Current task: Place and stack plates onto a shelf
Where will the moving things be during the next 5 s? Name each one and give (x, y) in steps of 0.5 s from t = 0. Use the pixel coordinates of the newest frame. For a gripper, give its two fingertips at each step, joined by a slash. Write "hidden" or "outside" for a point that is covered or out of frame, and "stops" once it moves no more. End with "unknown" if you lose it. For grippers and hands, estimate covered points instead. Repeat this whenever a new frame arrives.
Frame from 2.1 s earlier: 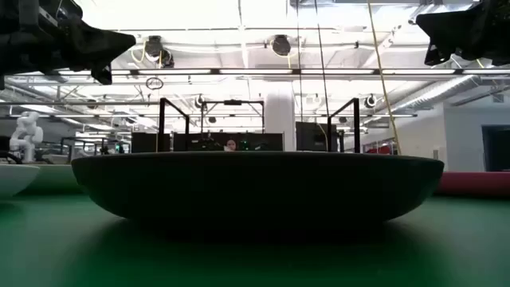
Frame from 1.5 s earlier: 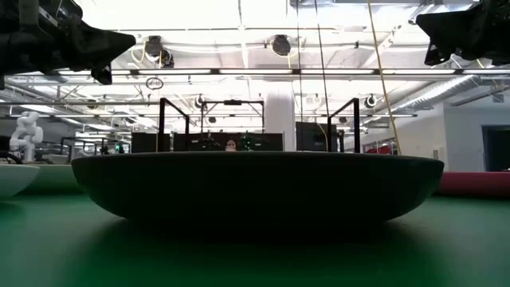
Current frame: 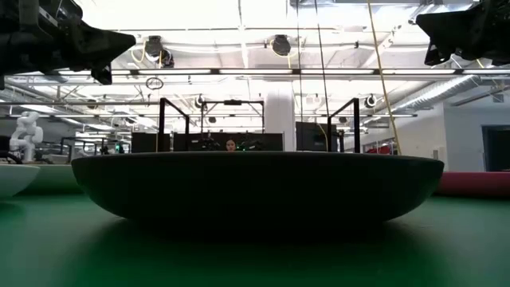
robot's right gripper: (420, 30)/(420, 30) (420, 30)/(420, 30) (420, 30)/(420, 30) (420, 30)/(420, 30) (420, 30)/(420, 30) (420, 29)/(420, 29) (419, 15)/(419, 15) (396, 44)/(396, 44) (374, 49)/(374, 49) (403, 103)/(397, 105) (411, 136)/(403, 139)

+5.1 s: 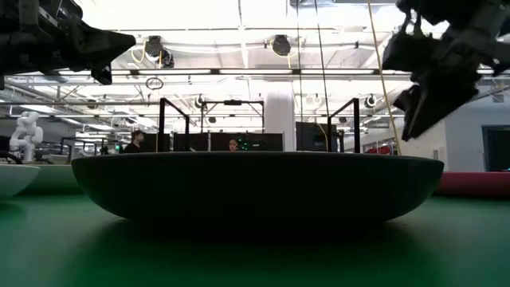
red plate: (473, 183) (473, 183) (464, 182) (452, 181) (391, 124) (301, 81) (246, 100) (229, 129) (226, 147) (226, 155) (226, 155)
robot's right gripper: (410, 129)/(403, 134) (426, 132)/(415, 139) (444, 165)/(431, 167) (449, 191)/(442, 190) (411, 104)/(411, 104) (302, 55)/(302, 55) (247, 105)/(247, 105) (237, 146)/(237, 146) (226, 142)/(226, 140) (233, 100)/(233, 99) (296, 18)/(294, 21)

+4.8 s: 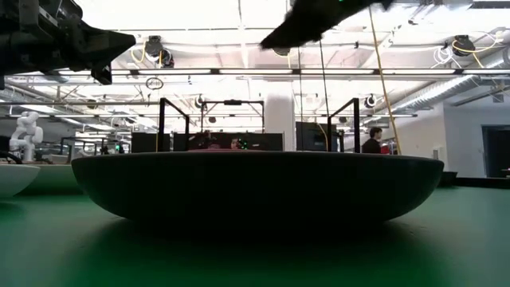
light green plate: (64, 179) (64, 179) (64, 179) (64, 179) (64, 179) (64, 177) (120, 120) (192, 86) (228, 112) (230, 144) (229, 150)
robot's left gripper: (133, 38)/(132, 37) (135, 14)/(134, 13) (127, 100)/(127, 100) (84, 143)/(82, 141) (87, 167)/(82, 162) (71, 194)/(67, 195) (94, 125)/(94, 124) (213, 42)/(213, 42) (224, 119)/(224, 119) (229, 135)/(227, 138) (236, 126)/(237, 128)
robot's right gripper: (268, 44)/(267, 46) (324, 9)/(323, 12) (325, 27)/(325, 28) (325, 30)/(324, 31) (325, 35)/(325, 35) (325, 36)/(325, 36) (325, 36)/(325, 36) (324, 32)/(325, 33) (324, 31)/(325, 32) (325, 33)/(325, 33) (324, 35)/(325, 37)

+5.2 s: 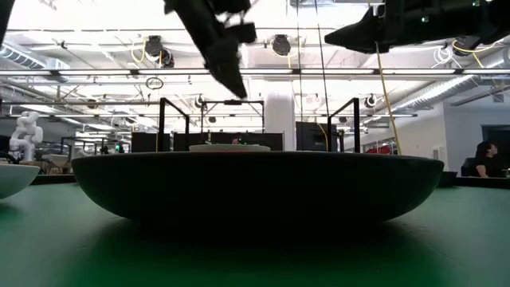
black plate: (416, 178) (416, 178) (416, 178) (416, 178) (417, 178) (398, 152) (349, 88) (288, 86) (247, 117) (233, 132) (232, 141)
robot's left gripper: (246, 96)/(247, 95) (214, 21)/(215, 15) (186, 18)/(185, 9) (185, 15)/(184, 5) (185, 16)/(184, 7) (185, 16)/(184, 6) (185, 16)/(184, 6) (179, 18)/(180, 11) (153, 12)/(154, 5) (157, 41)/(158, 35) (158, 33)/(159, 26)
robot's right gripper: (326, 39)/(326, 40) (343, 74)/(343, 75) (386, 129)/(385, 129) (394, 160)/(395, 158) (403, 181)/(405, 178) (388, 159)/(388, 159) (338, 61)/(338, 61) (268, 71)/(268, 71) (234, 118)/(234, 118) (223, 122)/(223, 122) (232, 135)/(235, 132)

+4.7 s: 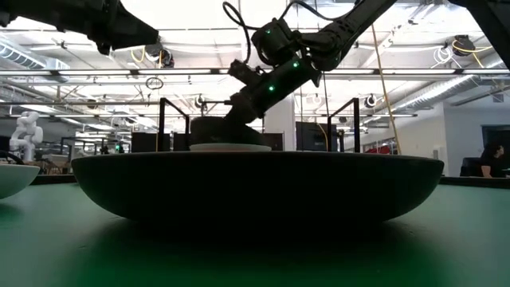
black plate: (229, 134) (234, 145) stops
dark teal plate: hidden hidden hidden hidden hidden hidden hidden hidden (243, 73) (237, 108) (237, 126)
robot's left gripper: (157, 38)/(159, 31) (161, 40)/(163, 34) (167, 72)/(165, 66) (163, 124)/(152, 125) (194, 148)/(181, 158) (199, 157)/(185, 166) (206, 181)/(195, 190) (224, 85)/(224, 85) (228, 81)/(228, 81) (224, 122)/(223, 122) (225, 128)/(223, 131)
robot's right gripper: (224, 129)/(226, 129) (229, 113)/(233, 109) (275, 61)/(279, 59) (317, 19)/(321, 22) (316, 21)/(320, 24) stops

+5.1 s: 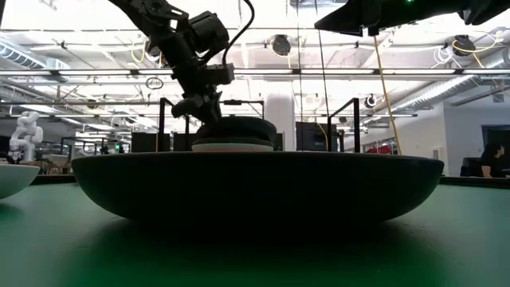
dark teal plate: (237, 130) (236, 134) (235, 139) stops
robot's left gripper: (224, 127)/(222, 131) (227, 92)/(224, 100) (190, 27)/(188, 27) (180, 22)/(180, 15) (179, 25)/(178, 15) (179, 29)/(178, 17) (179, 32)/(178, 21) (179, 38)/(179, 28) (179, 40)/(179, 31) (179, 37)/(179, 30) (179, 44)/(179, 37)
robot's right gripper: (316, 25)/(320, 27) (316, 27)/(320, 30) (326, 30)/(324, 38) (394, 86)/(386, 98) (494, 133)/(477, 151) outside outside outside (438, 128)/(438, 128) (301, 69)/(301, 69) (314, 119)/(314, 119)

